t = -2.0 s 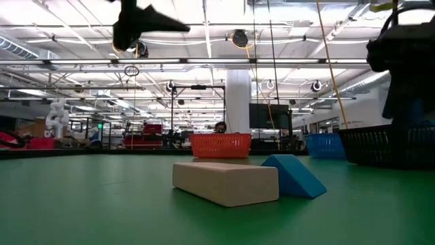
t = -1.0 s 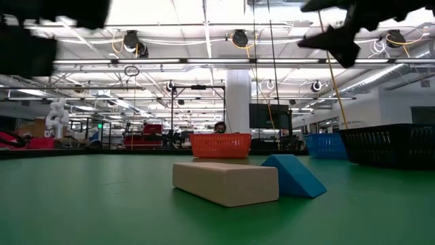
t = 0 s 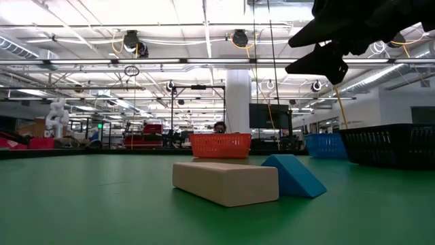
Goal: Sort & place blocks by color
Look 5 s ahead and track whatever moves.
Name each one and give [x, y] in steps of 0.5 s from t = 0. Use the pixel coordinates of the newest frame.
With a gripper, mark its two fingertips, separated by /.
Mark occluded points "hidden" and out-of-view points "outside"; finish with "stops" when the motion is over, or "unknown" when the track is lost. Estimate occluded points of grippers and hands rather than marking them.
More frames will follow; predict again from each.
robot's left gripper: outside outside outside outside outside [139, 88]/[143, 78] outside outside outside outside outside
robot's right gripper: [289, 46]/[287, 71] [286, 38]/[284, 64] [286, 38]/[284, 64] [285, 39]/[283, 65] [285, 39]/[283, 65] [285, 26]/[279, 52] outside outside outside outside outside

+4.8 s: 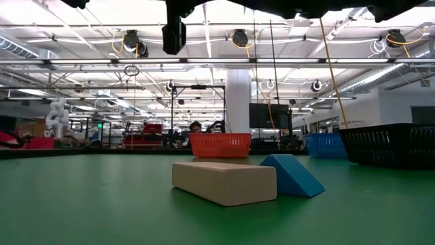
plain wooden rectangular block: [224, 183] [224, 183] [224, 183] [224, 183] [224, 183] [224, 183] [224, 183] [224, 183] [224, 183] [223, 184] [210, 181]
robot's left gripper: outside outside outside [232, 38]/outside [221, 63]/[234, 27] [204, 76]/[212, 43] [195, 72]/[187, 35] [197, 99]/[144, 86] [216, 125]/[165, 124] [238, 156]/[176, 169] [214, 199]/[191, 199]
robot's right gripper: outside outside outside [285, 48]/[281, 56] outside outside outside outside outside outside outside/[431, 87]

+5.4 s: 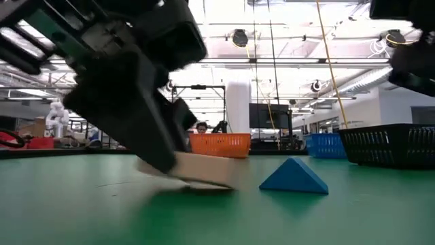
plain wooden rectangular block: [190, 169] hidden hidden hidden hidden [255, 70] [249, 84] [238, 109] [229, 129] hidden hidden
robot's left gripper: [188, 176]/[172, 169] [236, 7]/outside outside outside outside [243, 25]/outside [205, 86]/[214, 56] [221, 106]/[220, 89] [227, 98]/[224, 81] [225, 99]/[217, 81] [249, 54]/[235, 26]
robot's right gripper: outside/[402, 70] outside/[296, 27] outside outside outside [246, 21]/[244, 24] [244, 89]/[245, 89] [232, 106]/[234, 107] [222, 124]/[225, 125] [219, 110]/[228, 114] [257, 63]/[259, 78]

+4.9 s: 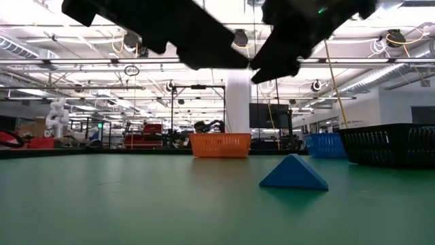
blue triangular block: [294, 175] [294, 175] [294, 175] [294, 175] hidden hidden hidden hidden hidden [298, 64] [317, 76]
robot's left gripper: [245, 64]/[230, 41] [272, 83]/[260, 70] [284, 143]/[280, 155] [301, 179]/[309, 183] [301, 89]/[309, 86] [286, 40]/[296, 37] [286, 32]/[296, 32] [283, 37]/[293, 39] [282, 39]/[291, 42] [263, 39]/[291, 41] outside
robot's right gripper: [248, 70]/[250, 83] [292, 23]/[287, 53] [305, 10]/[297, 47] [310, 28]/[303, 62] [329, 93]/[338, 121] [303, 14]/[303, 65] outside/[274, 40] [270, 5]/[269, 46] [266, 36]/[266, 46] [269, 45]/[270, 54] [302, 74]/[303, 81]

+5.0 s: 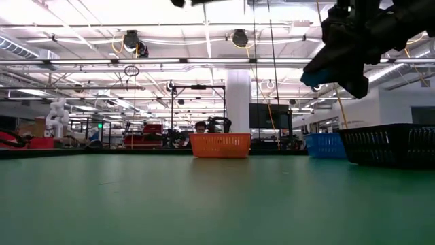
blue triangular block: [317, 76] [336, 83] [350, 80] [381, 105] [387, 119] [387, 121] hidden hidden hidden hidden hidden
robot's left gripper: outside outside [124, 5]/outside [102, 11]/outside [85, 41]/[86, 33] [94, 67]/[94, 61] [97, 91]/[95, 84] [98, 107]/[95, 101] stops
robot's right gripper: [302, 74]/[303, 81] [328, 82]/[327, 87] [346, 80]/[342, 86] [383, 109]/[377, 113] [392, 129]/[385, 133] [392, 118]/[379, 127] [368, 103]/[354, 114] [352, 95]/[343, 105] [352, 88]/[338, 94] [347, 28]/[330, 35] [344, 19]/[328, 27]

